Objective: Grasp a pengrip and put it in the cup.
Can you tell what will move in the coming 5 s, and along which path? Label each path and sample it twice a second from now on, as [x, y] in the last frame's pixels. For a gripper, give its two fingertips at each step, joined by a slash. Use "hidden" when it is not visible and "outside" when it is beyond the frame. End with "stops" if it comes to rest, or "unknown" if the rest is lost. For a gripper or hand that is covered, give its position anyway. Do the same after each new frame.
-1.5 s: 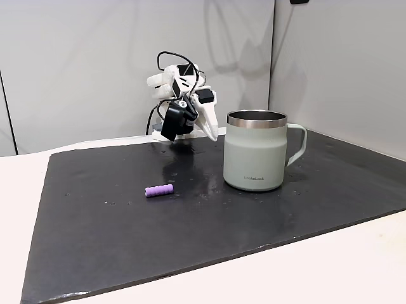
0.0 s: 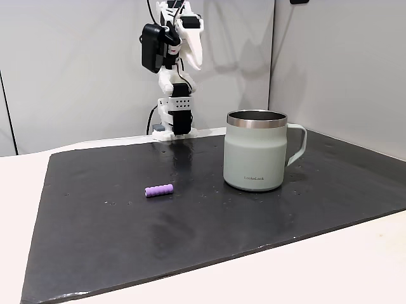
purple pen grip: [159, 191] [159, 191] [159, 191] [159, 191] [159, 191] [159, 191] [155, 186] [151, 178] [145, 115] [176, 96] [207, 77]
white robot gripper: [200, 67]/[199, 70] [181, 56]/[180, 63] [164, 67]/[165, 84] [160, 108]/[159, 117] [161, 156]/[159, 155] [162, 193]/[159, 186] [156, 189]/[155, 184] [151, 181]/[151, 177] [145, 117]/[145, 115] [177, 97]/[176, 96] [208, 77]/[206, 77]

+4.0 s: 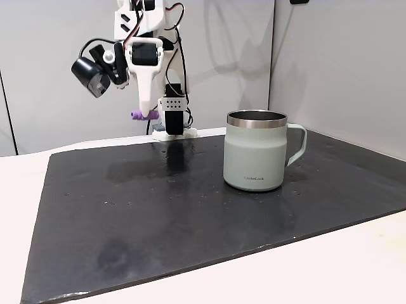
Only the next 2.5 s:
purple pen grip: [145, 115] [176, 96] [207, 77] [235, 66] [250, 86] [259, 99]
white robot gripper: [145, 117]/[145, 115] [177, 97]/[176, 96] [208, 77]/[206, 77] [237, 60]/[233, 62] [255, 55]/[248, 67] [266, 52]/[256, 70]

